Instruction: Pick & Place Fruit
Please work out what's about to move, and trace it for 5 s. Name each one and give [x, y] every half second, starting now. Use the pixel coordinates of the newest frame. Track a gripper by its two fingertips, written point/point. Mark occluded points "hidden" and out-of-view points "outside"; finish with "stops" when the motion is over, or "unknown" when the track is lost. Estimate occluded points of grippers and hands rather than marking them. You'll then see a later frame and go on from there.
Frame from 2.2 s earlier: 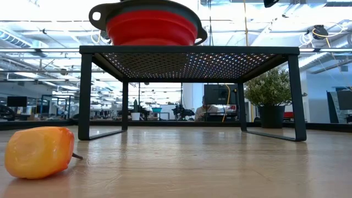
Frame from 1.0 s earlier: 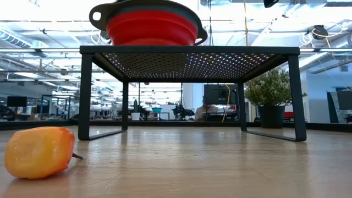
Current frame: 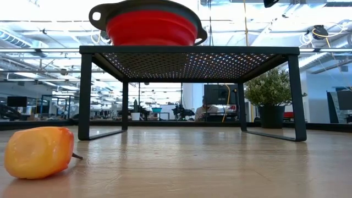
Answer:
orange-yellow fruit with stem: [40, 152] [40, 152] [40, 152] [40, 152] [40, 152] [40, 152] [36, 153] [32, 153] [75, 113] [141, 53] hidden
left gripper: outside outside [24, 47]/[101, 20] [19, 127]/[93, 104] [18, 150]/[97, 133] [11, 155]/[86, 139] [0, 162]/[71, 149] [3, 171]/[59, 164] [54, 127]/[90, 120] [124, 58]/[154, 45] outside

